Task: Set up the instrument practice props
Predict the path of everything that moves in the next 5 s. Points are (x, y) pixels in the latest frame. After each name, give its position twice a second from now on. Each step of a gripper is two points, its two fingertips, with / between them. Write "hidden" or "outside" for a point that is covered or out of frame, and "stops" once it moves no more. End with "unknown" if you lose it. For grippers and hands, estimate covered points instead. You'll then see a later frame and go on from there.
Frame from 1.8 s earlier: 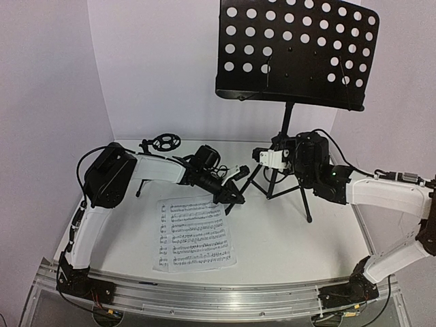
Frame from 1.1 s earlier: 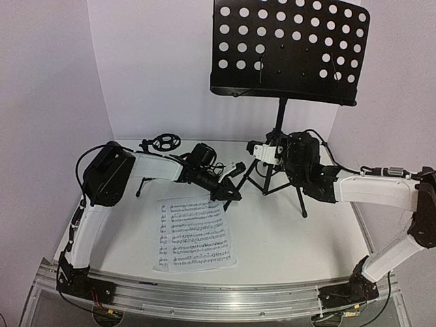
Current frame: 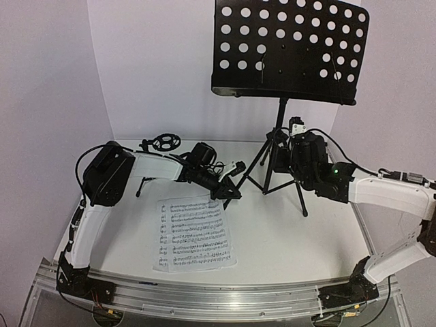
robot's right gripper: (281, 150)/(281, 150) (282, 142)/(292, 147) (273, 141)/(279, 148) (275, 136)/(278, 142) (276, 136)/(278, 141) (276, 135)/(275, 140) (280, 127)/(272, 149) (273, 133)/(288, 146) (275, 164)/(280, 138) (276, 148)/(274, 134) (278, 142)/(278, 133)

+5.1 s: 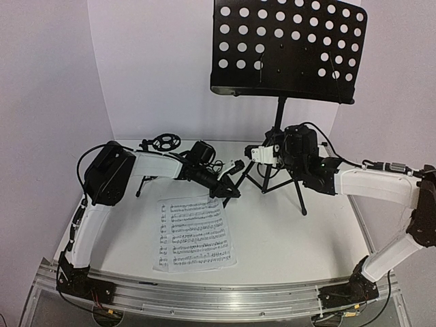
robot's left gripper: (239, 193)/(239, 195) (239, 193)/(239, 195) (239, 193)/(239, 195) (239, 193)/(239, 194) (239, 193)/(239, 194) (239, 193)/(239, 194) (238, 176)/(240, 186) (230, 178)/(233, 190) (196, 179)/(197, 195) (168, 207)/(175, 220) (169, 203)/(177, 216)
robot's right gripper: (277, 142)/(277, 134) (277, 140)/(277, 134) (275, 142)/(279, 137) (274, 141)/(279, 141) (273, 146)/(276, 148) (274, 157)/(274, 157) (267, 166)/(274, 170) (255, 178)/(278, 179) (236, 207)/(255, 202) (218, 222)/(230, 223) (223, 222)/(223, 222)

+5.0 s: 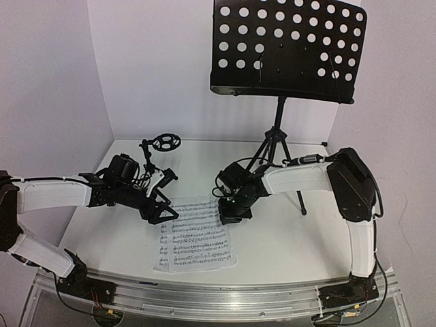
sheet music page: (198, 232) (199, 216) (194, 156) (189, 95) (194, 73) (198, 50) (210, 32) (234, 24) (265, 42) (274, 39) (279, 40)
robot's left gripper: (169, 203)/(177, 216) (162, 180)/(170, 193) (135, 143)/(145, 161) (158, 126)/(162, 143) (153, 109)/(153, 109) (163, 52)/(163, 52) (184, 37)/(184, 37) (210, 27)/(210, 27) (243, 44)/(243, 44) (253, 44)/(253, 44) (257, 43)/(257, 43)
robot's right gripper: (223, 222)/(223, 222) (210, 204)/(210, 204) (220, 143)/(220, 143) (231, 88)/(231, 88) (237, 68)/(237, 68) (241, 53)/(249, 53) (284, 78)/(306, 67) (326, 65)/(346, 58) (327, 72)/(343, 67) (329, 75)/(331, 74) (331, 74)/(331, 74)

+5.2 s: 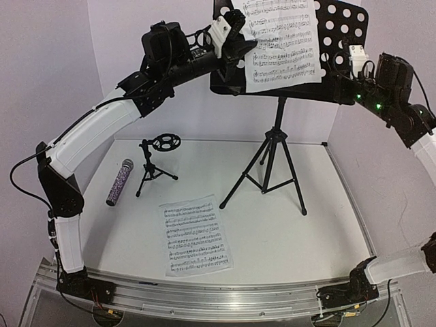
sheet music page: (279, 40) (284, 43) (287, 43) (289, 43) (295, 45) (297, 47) (296, 47) (295, 47) stops
robot's left gripper: (256, 41)/(256, 41) (262, 46)/(262, 46) (259, 43)/(259, 43) (262, 44)/(262, 44) (277, 50)/(277, 50) (278, 55)/(278, 55) (278, 55)/(278, 55) (277, 56)/(277, 56) stops
robot's right gripper: (332, 74)/(332, 74) (327, 74)/(327, 74) (332, 73)/(332, 73) (326, 72)/(326, 72) (322, 75)/(322, 75) (317, 75)/(329, 73) (329, 33)/(344, 36) (343, 26)/(352, 35) (337, 28)/(340, 34) (331, 36)/(333, 40) (327, 48)/(327, 48)

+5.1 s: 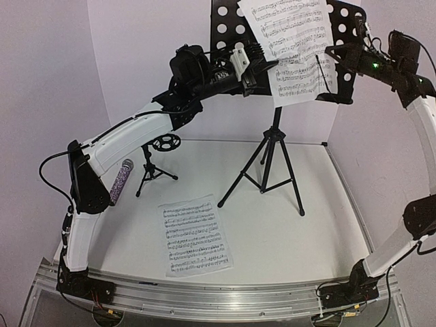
sheet music page: (292, 49) (311, 47) (318, 43) (320, 41) (329, 40) (326, 42) (327, 42) (327, 42) (326, 43) (328, 43) (333, 41)
robot's left gripper: (278, 59)/(278, 59) (268, 49)/(274, 61) (271, 61)/(276, 73) (282, 70)/(286, 84) (283, 70)/(287, 83) (282, 70)/(288, 86) (282, 72)/(288, 88) stops
robot's right gripper: (329, 49)/(329, 49) (342, 55)/(342, 55) (347, 62)/(347, 62) (351, 58)/(351, 58) (353, 62)/(353, 62) (357, 58)/(357, 58) (355, 61)/(355, 61) (357, 58)/(357, 58) (356, 60)/(360, 58) (359, 64)/(359, 64) (359, 68)/(359, 68)

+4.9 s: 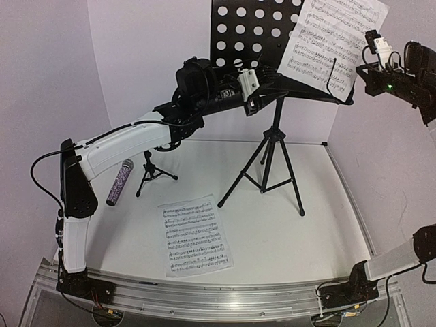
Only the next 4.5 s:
robot's left gripper: (282, 75)/(288, 90) (283, 75)/(288, 92) (283, 75)/(288, 92) (283, 75)/(288, 92) (280, 80)/(285, 99) (207, 90)/(210, 125) (161, 195)/(170, 213) (141, 207)/(155, 211) (139, 224)/(152, 223) (144, 232)/(155, 227)
robot's right gripper: (358, 70)/(358, 70) (359, 66)/(359, 66) (359, 65)/(359, 65) (360, 64)/(360, 64) (362, 67)/(382, 64) (365, 77)/(381, 84) (339, 123)/(343, 133) (256, 234)/(273, 223) (210, 229)/(229, 225) (201, 218)/(216, 220)

